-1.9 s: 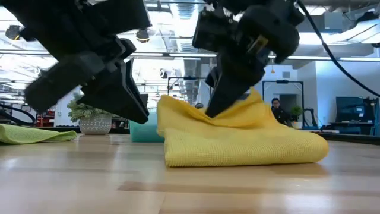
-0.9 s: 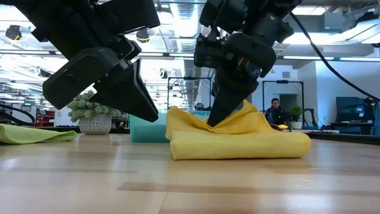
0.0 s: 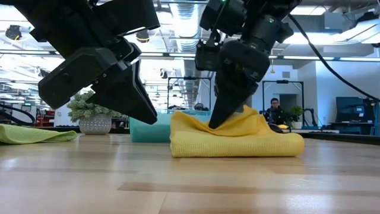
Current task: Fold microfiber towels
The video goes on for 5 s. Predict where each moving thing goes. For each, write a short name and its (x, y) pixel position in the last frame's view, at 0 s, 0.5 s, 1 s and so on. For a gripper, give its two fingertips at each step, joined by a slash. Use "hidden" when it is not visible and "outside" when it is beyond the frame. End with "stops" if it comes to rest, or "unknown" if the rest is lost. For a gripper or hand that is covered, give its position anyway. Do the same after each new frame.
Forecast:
yellow microfiber towel: (235, 136) (236, 138) (237, 142) (237, 145) (227, 146) (223, 146) (219, 145) (219, 145) (207, 147) (200, 148) (198, 148)
robot's left gripper: (154, 117)/(154, 121) (154, 117)/(153, 122) (169, 124)/(170, 129) (178, 155)/(178, 161) (175, 107)/(175, 110) (171, 137)/(173, 141) (151, 123)/(152, 128) (154, 140)/(154, 145) (158, 143)/(159, 147) (159, 128)/(160, 133) (157, 109)/(158, 113)
robot's right gripper: (212, 128)/(212, 129) (219, 116)/(220, 116) (218, 108)/(216, 110) (209, 141)/(209, 140) (214, 116)/(214, 116) (223, 135)/(224, 135) (223, 131)/(224, 131) (187, 127)/(188, 127) (170, 130)/(171, 131) (172, 132)/(173, 132) (175, 93)/(176, 93)

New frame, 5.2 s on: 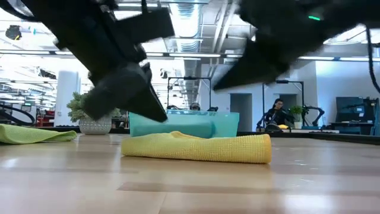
yellow microfiber towel: (197, 147) (205, 147) (213, 147) (221, 147) (220, 146) (221, 146) (223, 147) (227, 148) (228, 149) (220, 149) (217, 149)
robot's left gripper: (163, 115)/(164, 120) (162, 123)/(164, 127) (179, 139)/(181, 143) (172, 117)/(174, 121) (175, 131)/(177, 135) (186, 111)/(188, 115) (171, 142)/(169, 147) (181, 120)/(179, 124) (182, 145)/(183, 150) (174, 128)/(174, 133) (164, 112)/(164, 117)
robot's right gripper: (210, 88)/(210, 89) (236, 145)/(236, 144) (236, 133)/(237, 133) (253, 124)/(253, 124) (235, 146)/(235, 146) (251, 120)/(251, 120) (290, 151)/(288, 151) (267, 101)/(261, 104) (226, 139)/(211, 133) (228, 139)/(212, 128) (222, 136)/(210, 127)

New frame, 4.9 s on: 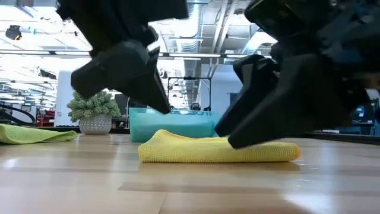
yellow microfiber towel: (217, 149) (217, 149) (220, 149) (233, 137) (230, 125) (237, 125) (237, 127) (245, 120) (255, 119) (268, 121) (259, 128)
robot's left gripper: (167, 106)/(167, 111) (154, 122)/(154, 127) (155, 122)/(155, 127) (138, 140)/(136, 145) (143, 117)/(142, 123) (154, 131)/(154, 131) (162, 136)/(162, 136) (152, 164)/(152, 164) (162, 127)/(162, 127) (163, 153)/(163, 153) (167, 151)/(167, 151)
robot's right gripper: (231, 142)/(216, 130) (219, 140)/(211, 132) (217, 166)/(213, 161) (235, 118)/(233, 118) (232, 96)/(231, 96) (240, 95)/(239, 95) (239, 96)/(238, 96) (257, 100)/(255, 101) (279, 48)/(277, 50) (279, 66)/(277, 67) (224, 101)/(224, 102)

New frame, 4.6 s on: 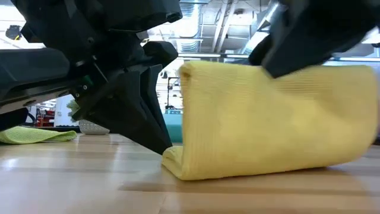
yellow microfiber towel: (271, 122) (256, 129) (247, 136) (246, 142) (246, 143) (243, 145) (241, 146) (238, 146) (237, 145) (236, 144) (239, 147)
robot's left gripper: (167, 151)/(167, 151) (167, 151)/(167, 151) (169, 150)/(169, 150) (157, 108)/(157, 108) (175, 129)/(175, 129) (162, 149)/(162, 149) (189, 104)/(189, 104) (158, 151)/(158, 151) (192, 98)/(192, 98) (174, 150)/(174, 150) (178, 149)/(178, 149)
robot's right gripper: (267, 72)/(265, 74) (226, 106)/(226, 107) (225, 128)/(225, 129) (221, 136)/(221, 137) (219, 135)/(219, 136) (226, 117)/(228, 119) (264, 94)/(260, 97) (261, 148)/(259, 149) (254, 123)/(252, 125) (254, 123)/(252, 124) (264, 124)/(258, 128)

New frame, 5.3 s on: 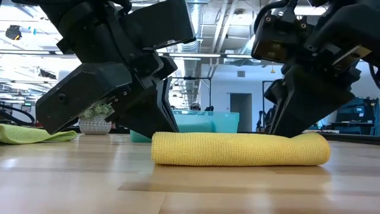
yellow microfiber towel: (240, 149) (244, 142) (244, 149) (246, 134) (260, 126) (273, 118) (299, 111) (307, 145) (309, 153) (309, 153) (309, 157)
robot's left gripper: (178, 149)/(178, 149) (179, 148)/(179, 148) (178, 149)/(178, 149) (178, 149)/(178, 149) (175, 149)/(175, 149) (175, 134)/(175, 134) (176, 72)/(176, 72) (179, 75)/(179, 75) (210, 119)/(210, 119) (224, 141)/(230, 141) (236, 135)/(238, 127)
robot's right gripper: (277, 145)/(272, 145) (273, 118)/(272, 118) (280, 148)/(279, 147) (267, 94)/(266, 94) (274, 141)/(274, 141) (299, 74)/(298, 74) (316, 11)/(313, 14) outside/(356, 93) outside/(341, 129) (374, 113)/(353, 121) outside

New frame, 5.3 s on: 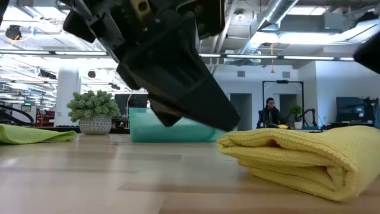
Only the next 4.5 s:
yellow microfiber towel: (308, 160) (308, 160) (306, 159) (301, 153) (309, 149) (316, 145) (323, 142) (329, 141) (335, 139) (338, 146)
robot's left gripper: (234, 128)/(234, 127) (231, 88)/(231, 88) (236, 91)/(236, 91) (234, 103)/(239, 92) (237, 102)/(245, 90) (246, 91)/(251, 87) (243, 96)/(245, 95) (255, 132)/(256, 132) (259, 145)/(259, 145) (250, 105)/(250, 105)
robot's right gripper: outside (294, 101)/(280, 113) (285, 114)/(270, 122) (281, 153)/(280, 153) (314, 96)/(314, 96) (346, 111)/(346, 111) (341, 125)/(341, 125) outside outside outside

